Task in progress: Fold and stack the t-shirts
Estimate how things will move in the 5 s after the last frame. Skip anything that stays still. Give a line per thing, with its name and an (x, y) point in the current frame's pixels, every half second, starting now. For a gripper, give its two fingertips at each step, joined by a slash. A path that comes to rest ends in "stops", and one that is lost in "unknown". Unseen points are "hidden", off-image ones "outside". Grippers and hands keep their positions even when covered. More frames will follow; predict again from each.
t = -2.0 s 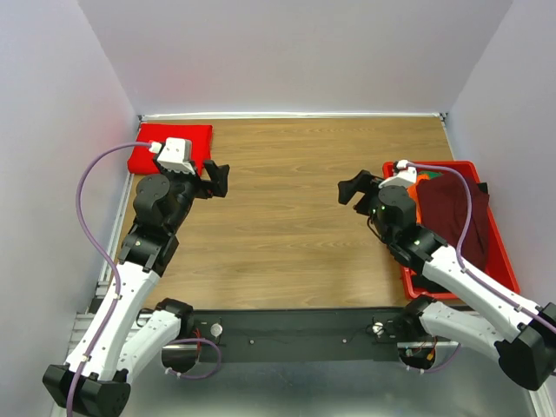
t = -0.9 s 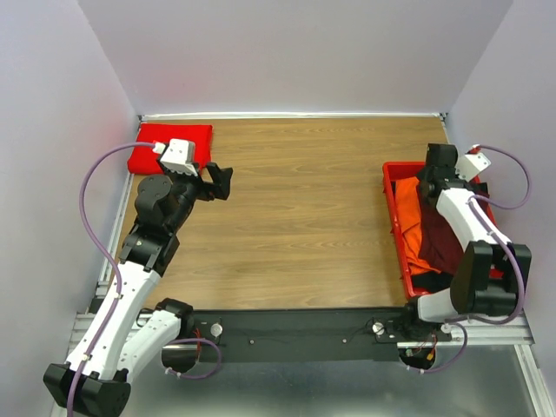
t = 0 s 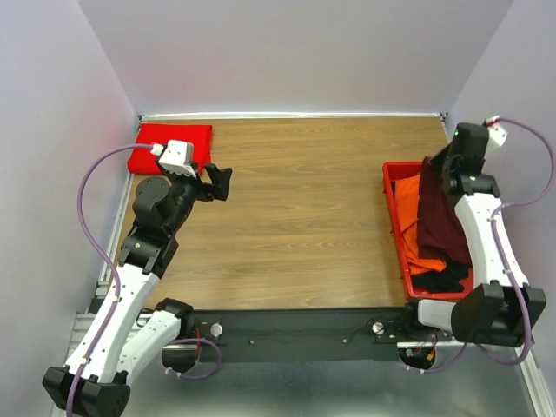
maroon t-shirt: (444, 214) (308, 120) (254, 233) (257, 231) (261, 229) (270, 226) (275, 225) (275, 224) (278, 224) (283, 207) (282, 171)
robot's left gripper: (198, 165)/(230, 168) (195, 165)/(228, 167) (195, 174)/(225, 170) (209, 227)/(229, 216) (215, 237)/(227, 229) (251, 239)/(271, 237) (274, 254)/(291, 255) (279, 264)/(293, 266) (276, 255)/(276, 255) (209, 168)/(209, 168) (155, 117)/(155, 117)
robot's right gripper: (439, 158)/(439, 158) (329, 112)/(329, 112) (325, 188)/(345, 191) (265, 268)/(284, 262) (285, 253)/(285, 253) (309, 232)/(309, 232) (314, 232)/(314, 232) (316, 231)/(316, 231) (319, 228)/(319, 228) (342, 186)/(342, 186) (392, 131)/(392, 131)

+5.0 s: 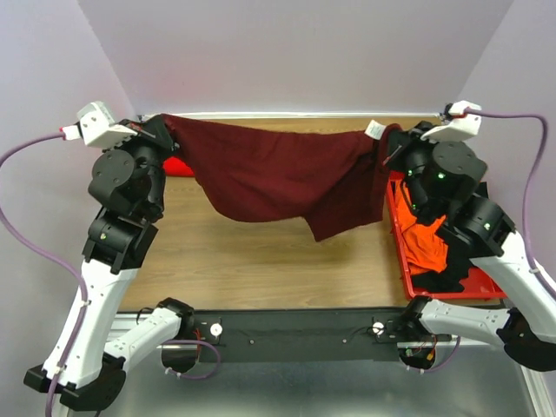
maroon t-shirt: (282, 171) (282, 169) (285, 205) (287, 202) (287, 202) (287, 202) (287, 202) (288, 200) (285, 202) stops
robot's left gripper: (155, 117)/(155, 117) (125, 119)/(125, 119) (177, 132)/(195, 120) (183, 198)/(195, 186) (226, 252)/(237, 244) (230, 269)/(254, 255) (232, 266)/(253, 259) (223, 246)/(223, 246) (177, 213)/(177, 213) (177, 207)/(177, 207) (181, 204)/(181, 204)
robot's right gripper: (392, 131)/(392, 131) (410, 120)/(410, 120) (362, 124)/(391, 131) (363, 176)/(389, 186) (353, 209)/(376, 218) (352, 211)/(376, 220) (352, 211)/(376, 220) (352, 210)/(375, 219) (351, 214)/(373, 223) (336, 220)/(355, 225) (348, 227)/(350, 228)

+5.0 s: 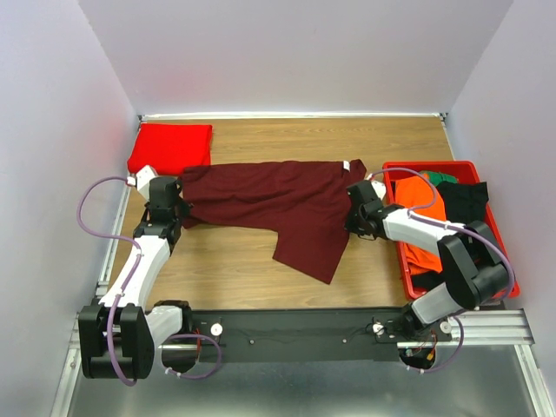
maroon t-shirt: (282, 205) (282, 192) (300, 163) (271, 184) (274, 78) (287, 139) (282, 179) (282, 181) stops
robot's left gripper: (181, 204)/(181, 204) (179, 180)/(179, 180) (135, 129)/(135, 129) (160, 100)/(160, 100) (150, 14)/(150, 14) (183, 126)/(183, 126) (189, 208)/(189, 208) (186, 217)/(186, 217) stops
robot's right gripper: (348, 227)/(350, 228) (357, 166)/(357, 166) (414, 106)/(414, 106) (369, 79)/(369, 79) (376, 17)/(376, 17) (363, 138)/(363, 138) (363, 225)/(363, 225) (371, 225)/(371, 225) (360, 206)/(377, 212) (320, 253)/(331, 252) (308, 265)/(317, 263)

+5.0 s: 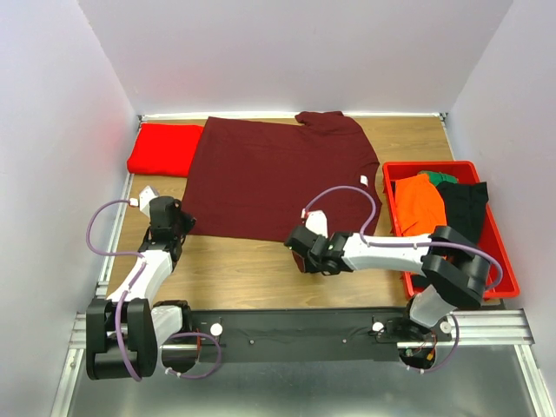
robot's left gripper: (186, 218)/(189, 215) (188, 217)/(190, 214) (189, 214)/(191, 212) (189, 213)/(192, 211) (189, 211)/(192, 209) (190, 211)/(192, 209) (190, 211)/(192, 209) (172, 213)/(176, 207) (172, 226)/(176, 219) (168, 227)/(174, 218) (169, 233)/(175, 225)
robot's right gripper: (308, 265)/(317, 263) (293, 282)/(307, 278) (313, 254)/(319, 253) (322, 259)/(326, 258) (325, 266)/(329, 265) (325, 273)/(335, 271) (316, 284)/(326, 283) (320, 267)/(337, 267) (331, 255)/(353, 257) stops

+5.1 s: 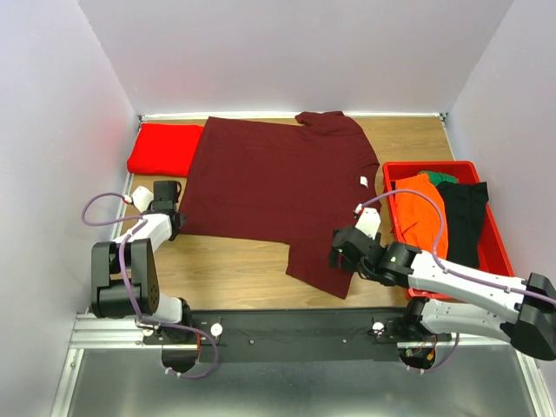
maroon t-shirt: (284, 189) (284, 189) (284, 189) (284, 189) (284, 189) (284, 189) (284, 189) (283, 194) (282, 202) (283, 208) (284, 189)
robot's left gripper: (169, 232)/(175, 223) (175, 221)/(175, 221) (178, 215)/(178, 215) (175, 213)/(178, 210) (172, 232)/(182, 219) (175, 222)/(176, 221) (175, 217)/(175, 217) (177, 219)/(177, 219) (167, 217)/(167, 217) (167, 218)/(167, 218) (174, 199)/(174, 199)
robot's right gripper: (331, 256)/(357, 257) (331, 256)/(358, 258) (338, 266)/(359, 269) (339, 269)/(360, 273) (338, 265)/(359, 270) (336, 262)/(358, 267) (338, 266)/(360, 270) (345, 268)/(345, 268) (341, 278)/(341, 278) (344, 278)/(344, 278) (347, 228)/(347, 228)

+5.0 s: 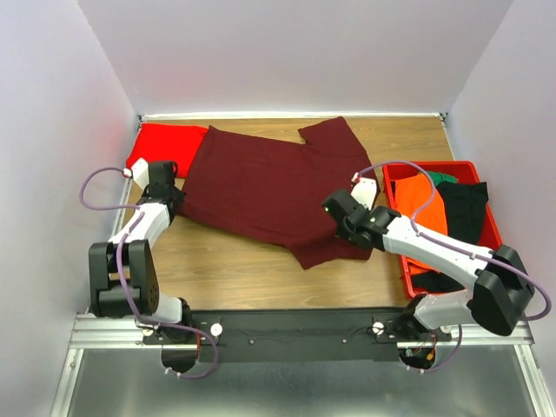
robot's left gripper: (174, 199)/(174, 199) (176, 185)/(176, 185) (179, 184)/(179, 184) (183, 181)/(183, 181) (187, 176)/(187, 176) (177, 176)/(190, 162) (177, 212)/(187, 199) (178, 211)/(188, 198) (182, 204)/(187, 196) (185, 200)/(185, 200) (185, 203)/(185, 203)
robot's right gripper: (347, 228)/(347, 228) (350, 202)/(350, 202) (354, 194)/(354, 194) (357, 195)/(357, 195) (358, 197)/(358, 197) (352, 189)/(366, 193) (352, 209)/(366, 214) (352, 225)/(367, 231) (351, 229)/(368, 237) (352, 229)/(368, 241) (355, 235)/(368, 244)

